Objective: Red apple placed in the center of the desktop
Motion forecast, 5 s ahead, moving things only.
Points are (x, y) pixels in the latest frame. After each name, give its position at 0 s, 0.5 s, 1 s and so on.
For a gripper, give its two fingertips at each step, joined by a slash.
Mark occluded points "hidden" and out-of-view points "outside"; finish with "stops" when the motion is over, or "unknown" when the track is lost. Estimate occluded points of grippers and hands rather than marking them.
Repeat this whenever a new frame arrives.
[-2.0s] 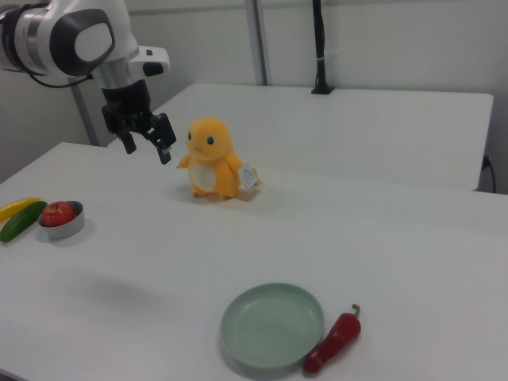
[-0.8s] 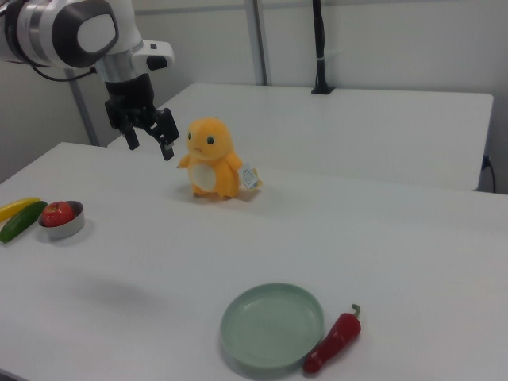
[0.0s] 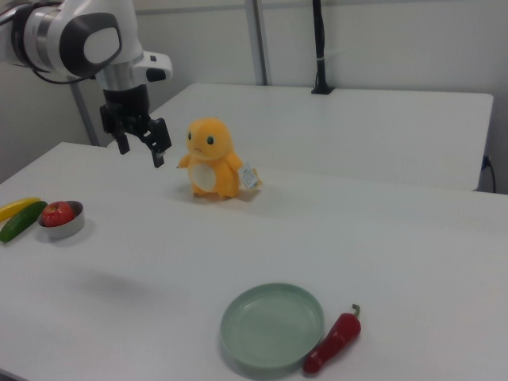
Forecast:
red apple: (58, 217) (58, 217) (58, 217) (58, 217) (58, 217) (58, 217) (58, 217) (58, 217) (60, 216) (48, 201) (49, 187)
gripper: (159, 166)/(127, 154) (134, 172)/(102, 163) (106, 177)/(74, 171) (90, 189)/(59, 185) (78, 199)/(48, 197) (67, 203)/(36, 203) (71, 203)/(40, 203) (75, 210)/(44, 211) (75, 212)/(52, 214) (69, 207)/(45, 209) (56, 175)/(30, 176)

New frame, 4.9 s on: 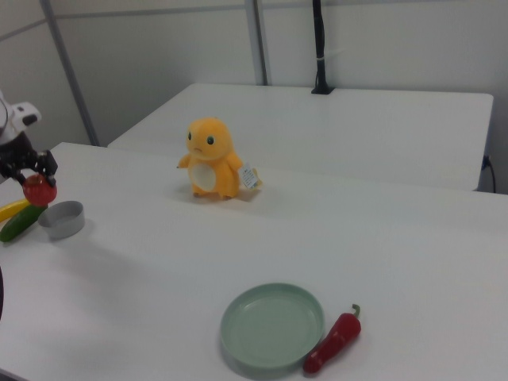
red apple: (40, 190) (76, 178) (105, 192) (130, 222) (143, 233) (153, 239) (161, 246) (163, 255) stops
gripper: (53, 184)/(28, 186) (84, 164)/(58, 166) (136, 184)/(110, 185) (147, 223)/(121, 222) (169, 234)/(144, 233) (174, 237)/(150, 236) (176, 242)/(152, 240) (180, 239)/(148, 237) (178, 227)/(146, 225) (183, 188)/(153, 182) (199, 164)/(170, 151)

